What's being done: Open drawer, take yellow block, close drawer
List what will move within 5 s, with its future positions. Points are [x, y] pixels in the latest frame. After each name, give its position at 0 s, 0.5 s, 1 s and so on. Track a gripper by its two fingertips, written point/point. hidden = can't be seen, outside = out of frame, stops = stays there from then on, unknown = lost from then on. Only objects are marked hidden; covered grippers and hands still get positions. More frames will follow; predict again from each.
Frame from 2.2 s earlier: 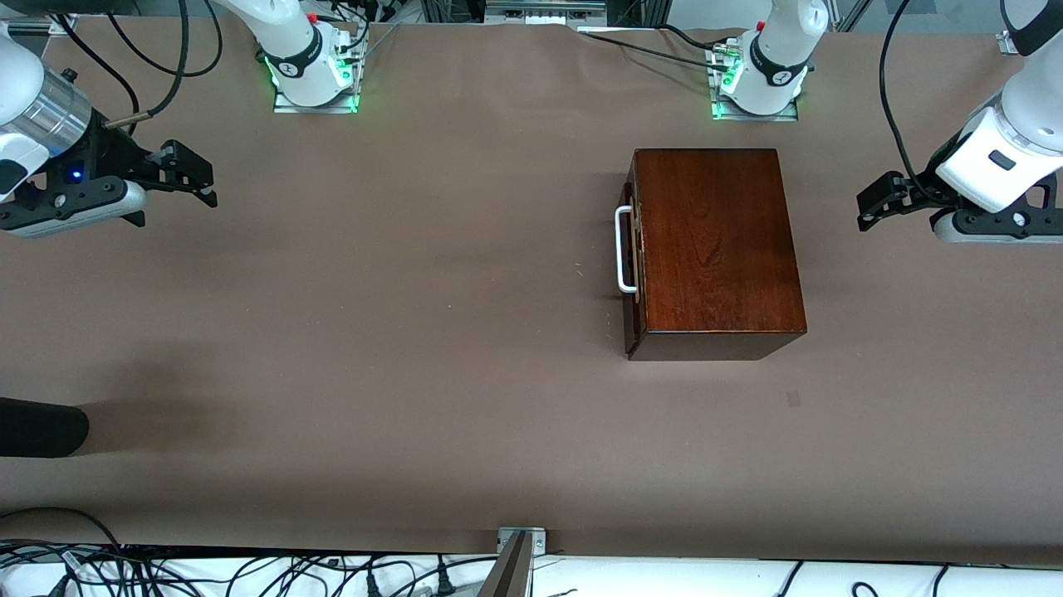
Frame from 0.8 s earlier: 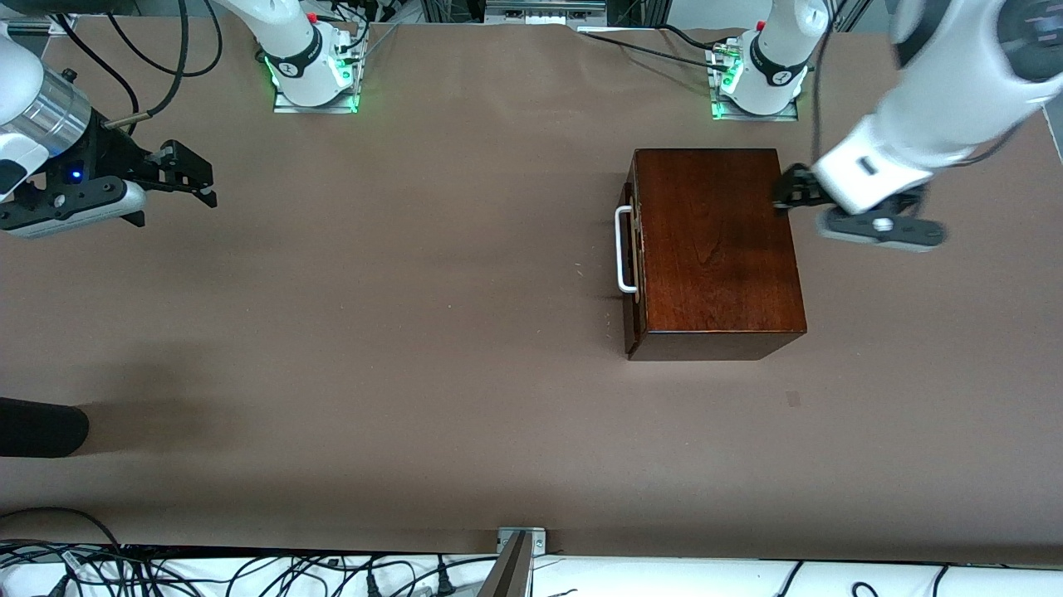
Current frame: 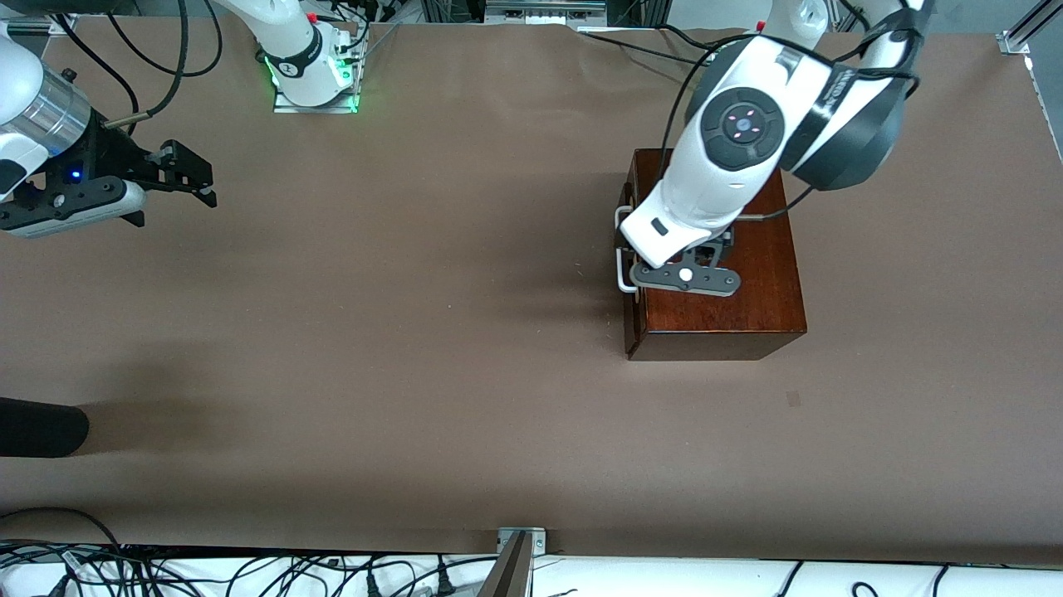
robot's left gripper: [633, 249]/[691, 256] [622, 257]/[679, 263] [607, 256]/[662, 261] [601, 257]/[654, 263] [599, 258]/[652, 263] [590, 253]/[643, 259] [586, 256]/[638, 260] [582, 255]/[632, 260] [580, 252]/[629, 256] [575, 249]/[622, 252] [586, 259]/[632, 261]
robot's right gripper: [145, 220]/[211, 203] [145, 220]/[211, 203] [145, 220]/[211, 203] [145, 220]/[211, 203] [144, 220]/[210, 203] [140, 223]/[206, 206] [137, 228]/[203, 212] [128, 231]/[196, 215] stops

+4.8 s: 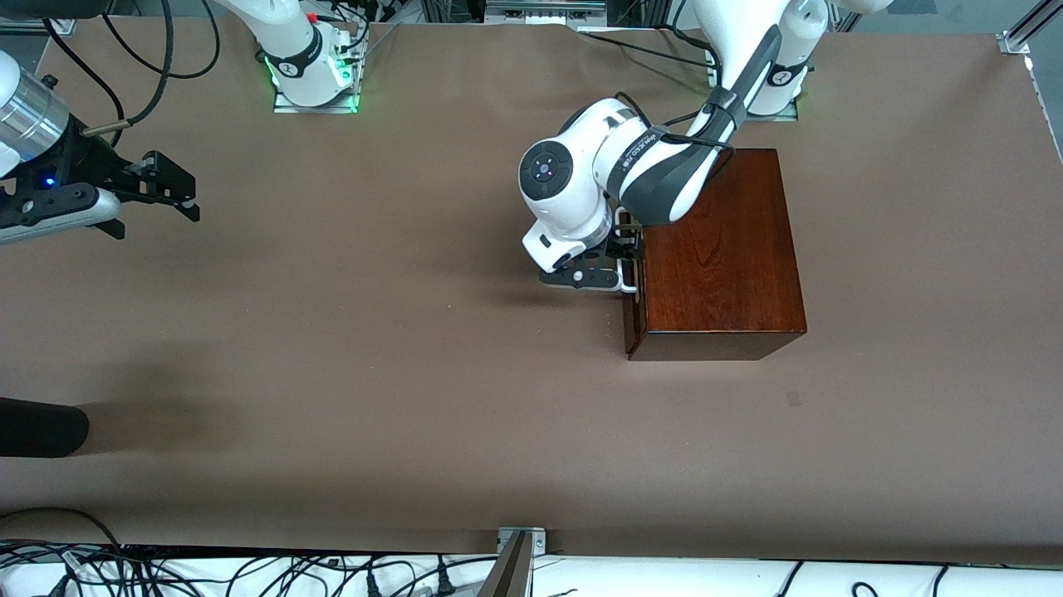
wooden drawer with white handle: [701, 249] [701, 249] [700, 249] [691, 249] [683, 249] [674, 249] [666, 249] [657, 249] [646, 249] stops
yellow block: hidden hidden hidden hidden [638, 240] [632, 240] [625, 240] [617, 240] [605, 240] [600, 240] hidden
robot's left gripper: [582, 255]/[630, 257] [583, 263]/[628, 265] [579, 265]/[623, 266] [567, 266]/[612, 266] [555, 268]/[600, 266] [545, 265]/[591, 266] [532, 263]/[578, 264] [525, 264]/[571, 264] [512, 263]/[559, 262] [496, 247]/[544, 245] [592, 232]/[651, 233]
robot's right gripper: [125, 233]/[194, 217] [125, 233]/[194, 217] [120, 232]/[190, 216] [121, 232]/[190, 216] [121, 232]/[191, 216] [121, 232]/[191, 216] [121, 232]/[191, 216] [121, 232]/[191, 216] [128, 235]/[197, 219] [137, 227]/[204, 208] [188, 222]/[252, 197]

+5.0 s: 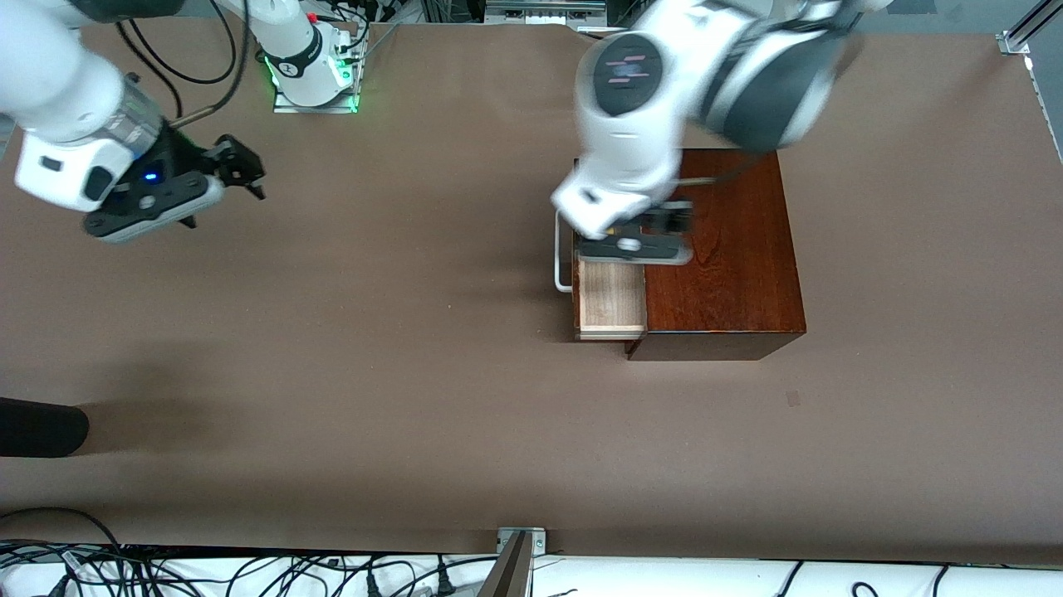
yellow block: hidden [600, 240] [600, 240] [600, 240] [600, 240] [600, 240] [600, 240] [600, 240] [598, 237] [556, 231] [428, 305]
robot's left gripper: [605, 232]/[666, 234] [821, 231]/[895, 243] [900, 241]/[970, 253] [874, 240]/[940, 241] [872, 241]/[937, 240] [860, 239]/[925, 239] [852, 238]/[918, 239] stops
robot's right gripper: [194, 221]/[257, 195] [362, 184]/[409, 142] [518, 196]/[544, 148] [592, 220]/[597, 177] [599, 238]/[598, 195] [597, 248]/[596, 206] [599, 258]/[597, 217] [599, 255]/[597, 226] [601, 247]/[601, 223] [552, 242]/[560, 215] [412, 318]/[434, 291]

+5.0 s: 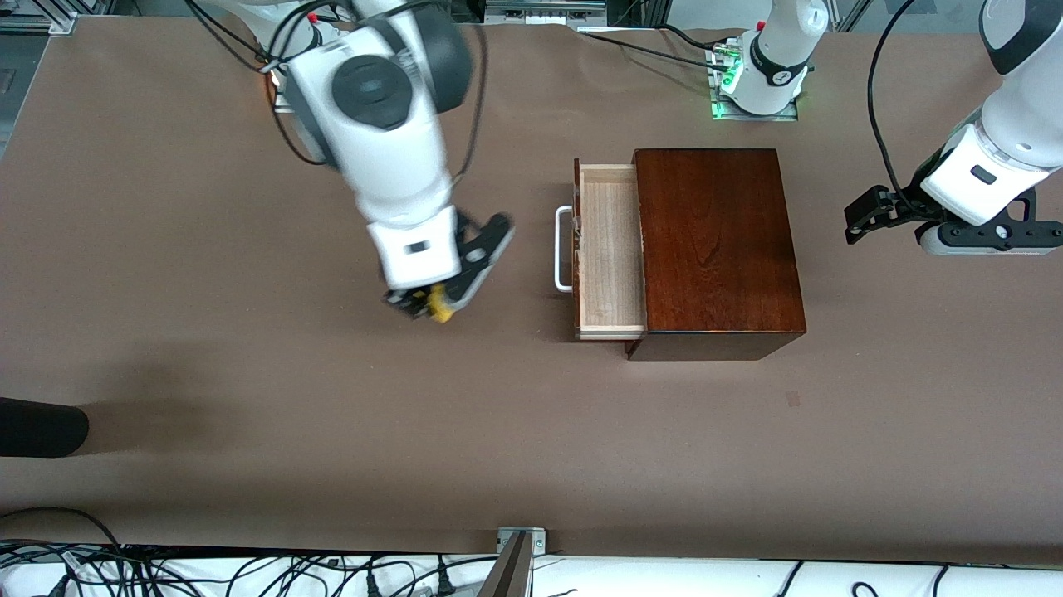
yellow block: [435, 303] [338, 328] [299, 317] [291, 297] stops
robot's left gripper: [851, 235]/[916, 236] [850, 235]/[916, 236] [850, 235]/[916, 236] [850, 230]/[916, 231] [849, 222]/[915, 224] [791, 203]/[853, 226] [704, 184]/[745, 231] [649, 179]/[673, 233] [580, 157]/[593, 211] [525, 174]/[523, 220] [540, 214]/[532, 256]
robot's right gripper: [424, 313]/[445, 285] [317, 337]/[346, 313] [278, 317]/[307, 305] [270, 299]/[297, 292] [278, 302]/[303, 297] [281, 301]/[306, 296] [260, 309]/[303, 300] [215, 278]/[266, 266] [169, 236]/[225, 220] [129, 214]/[193, 195] [131, 217]/[195, 198]

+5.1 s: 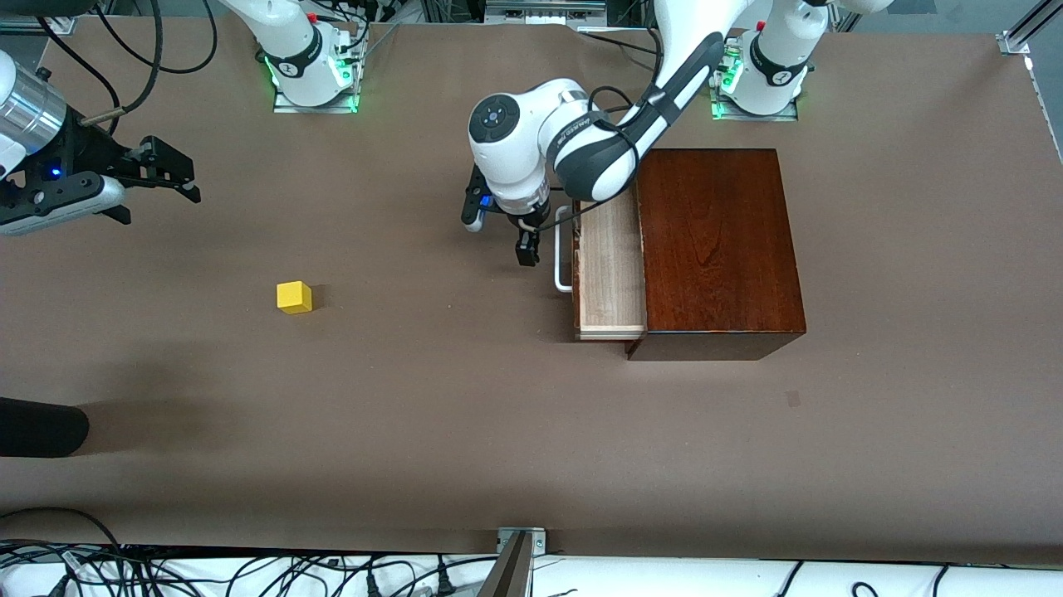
wooden drawer with white handle: [641, 249] [677, 249] [698, 249] stops
robot's left gripper: [544, 219]/[536, 260] [588, 228]/[581, 272] [617, 225]/[613, 271] [638, 230]/[635, 277] [637, 228]/[635, 277] [688, 223]/[697, 277] [813, 229]/[874, 270] [889, 238]/[962, 252] [897, 221]/[971, 232] [892, 218]/[963, 226] [892, 214]/[963, 221]
robot's right gripper: [131, 218]/[195, 198] [115, 218]/[183, 199] stops

